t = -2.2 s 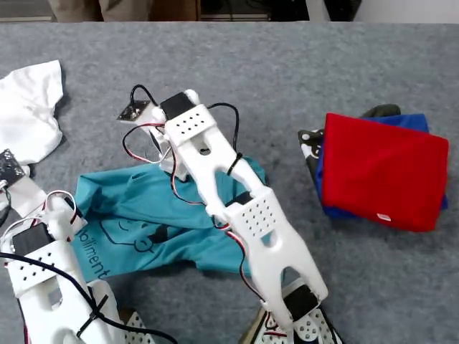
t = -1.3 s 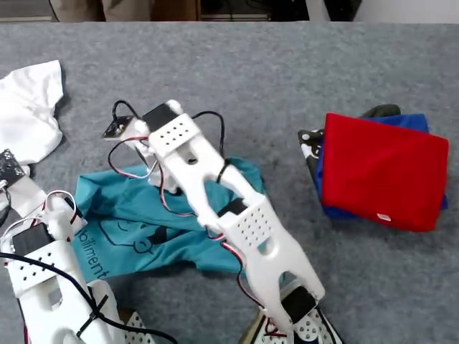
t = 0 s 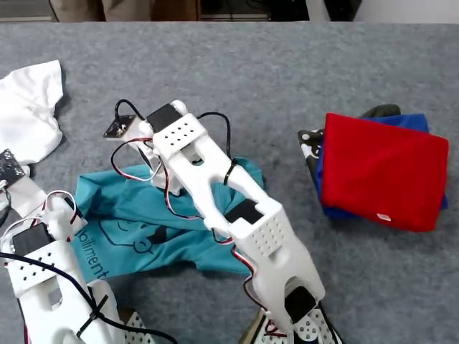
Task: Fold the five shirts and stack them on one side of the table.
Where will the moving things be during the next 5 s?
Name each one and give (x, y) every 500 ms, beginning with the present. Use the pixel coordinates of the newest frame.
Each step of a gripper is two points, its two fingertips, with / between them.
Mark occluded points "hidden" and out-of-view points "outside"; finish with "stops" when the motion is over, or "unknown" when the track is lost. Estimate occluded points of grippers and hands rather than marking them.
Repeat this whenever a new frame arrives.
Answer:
teal printed T-shirt: (169, 217) (169, 217) (168, 213) (165, 202) (178, 192) (192, 183) (189, 187) (168, 168) (158, 136) (161, 140) (169, 161)
left gripper: (86, 219)/(82, 222) (86, 219)/(82, 222) (81, 213)/(76, 216) (61, 190)/(55, 193) outside outside outside outside (18, 111)/(10, 114) (28, 103)/(20, 107) (62, 139)/(57, 142)
right gripper: (176, 196)/(186, 189) (179, 186)/(184, 183) (177, 154)/(183, 150) (178, 109)/(187, 103) (237, 89)/(246, 79) (296, 69)/(306, 54) (302, 73)/(313, 58) (242, 47)/(251, 37) (199, 5)/(208, 1) (201, 21)/(209, 16) (216, 75)/(223, 70)

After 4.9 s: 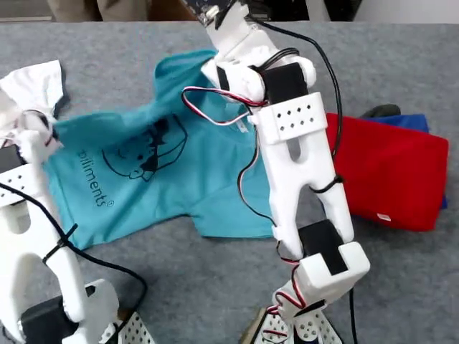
teal printed T-shirt: (166, 158) (177, 174) (177, 180) (176, 181) (174, 183) (166, 186) (166, 186) (167, 186) stops
left gripper: (57, 128)/(52, 131) (82, 183)/(77, 185) (87, 210)/(81, 213) (90, 228)/(85, 231) (92, 229)/(83, 232) (53, 199)/(39, 208) (81, 189)/(66, 199) (82, 193)/(71, 200) (71, 185)/(60, 193) (73, 186)/(58, 194) (88, 221)/(75, 227)
right gripper: (212, 64)/(219, 59) (231, 118)/(238, 114) (246, 174)/(252, 169) (263, 203)/(269, 198) (266, 230)/(272, 224) (260, 217)/(275, 204) (244, 149)/(259, 141) (241, 133)/(252, 128) (246, 116)/(256, 113) (247, 118)/(260, 113) (251, 175)/(262, 168)

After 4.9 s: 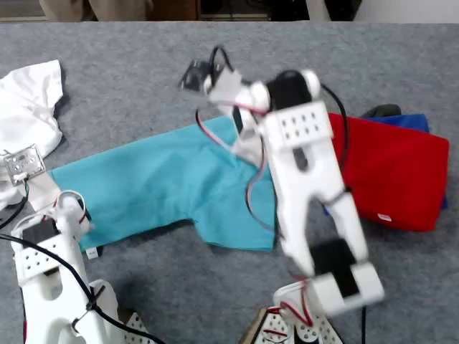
teal printed T-shirt: (168, 183) (168, 183) (168, 183) (168, 183) (168, 183) (165, 181) (158, 178) stops
right gripper: (245, 158)/(258, 151) (263, 232)/(269, 220) (245, 249)/(250, 233) (243, 242)/(247, 232) (242, 236)/(246, 229) (236, 216)/(239, 210) (220, 172)/(224, 166) (210, 165)/(215, 158) (201, 167)/(208, 159) (193, 169)/(201, 159) (198, 163)/(206, 152)

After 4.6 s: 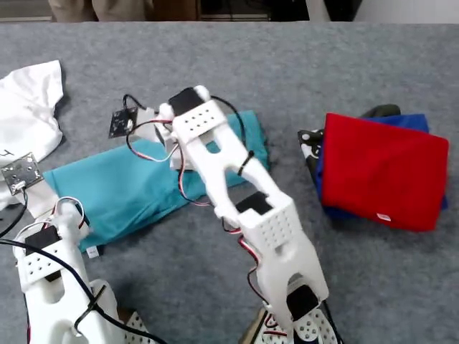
teal printed T-shirt: (156, 177) (156, 177) (156, 177) (156, 177) (156, 177) (153, 180) (139, 182) (150, 177) (167, 170) (179, 166) (183, 165)
left gripper: (87, 226)/(75, 231) (82, 217)/(66, 225) (76, 208)/(56, 220) (74, 204)/(50, 218) (76, 208)/(50, 223) (70, 213)/(59, 219) (40, 199)/(35, 203) (80, 177)/(75, 180) (139, 155)/(133, 156) (187, 142)/(181, 142) (219, 142)/(212, 142)
right gripper: (191, 170)/(199, 159) (199, 162)/(208, 150) (208, 153)/(217, 141) (214, 148)/(223, 136) (215, 148)/(224, 136) (215, 148)/(224, 136) (254, 108)/(267, 99) (294, 90)/(309, 82) (331, 79)/(348, 73) (353, 73)/(371, 68) (352, 72)/(370, 67)

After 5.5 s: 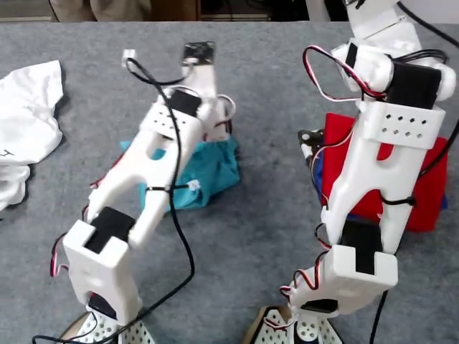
left gripper: (229, 133)/(208, 135) (151, 125)/(131, 132) (137, 146)/(123, 151) (131, 155)/(120, 159) (131, 155)/(120, 159) (131, 155)/(120, 159) (131, 155)/(120, 159) (133, 155)/(122, 159) (124, 155)/(112, 159) (112, 155)/(99, 160) (108, 170)/(95, 174)
right gripper: (349, 72)/(367, 67) (292, 86)/(308, 79) (237, 119)/(249, 112) (218, 126)/(229, 120) (219, 124)/(229, 118) (209, 132)/(219, 125) (210, 129)/(220, 122) (231, 100)/(243, 94) (238, 131)/(254, 127) (241, 179)/(259, 177) (228, 185)/(251, 186)

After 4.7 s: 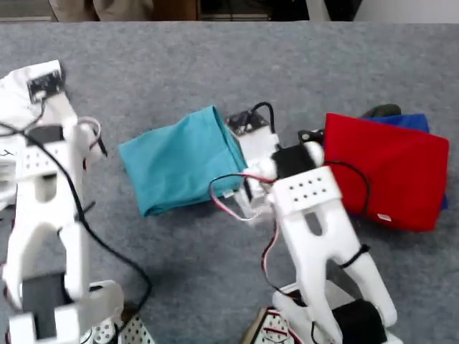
teal printed T-shirt: (184, 163) (184, 163) (184, 163) (202, 151) (220, 139) (286, 129) (362, 148) (373, 173) (372, 178) stops
left gripper: (107, 155)/(93, 160) (108, 180)/(97, 184) (108, 180)/(97, 184) (109, 180)/(97, 185) (109, 181)/(97, 185) (108, 181)/(97, 185) (108, 181)/(97, 185) (109, 181)/(97, 185) outside outside outside
right gripper: (242, 199)/(262, 197) (219, 176)/(244, 179) (193, 157)/(216, 166) (215, 135)/(231, 141) (238, 113)/(246, 116) (298, 108)/(304, 111) (390, 137)/(396, 141) (419, 161)/(424, 166) (397, 151)/(407, 155) (366, 132)/(383, 136) (346, 119)/(366, 124)

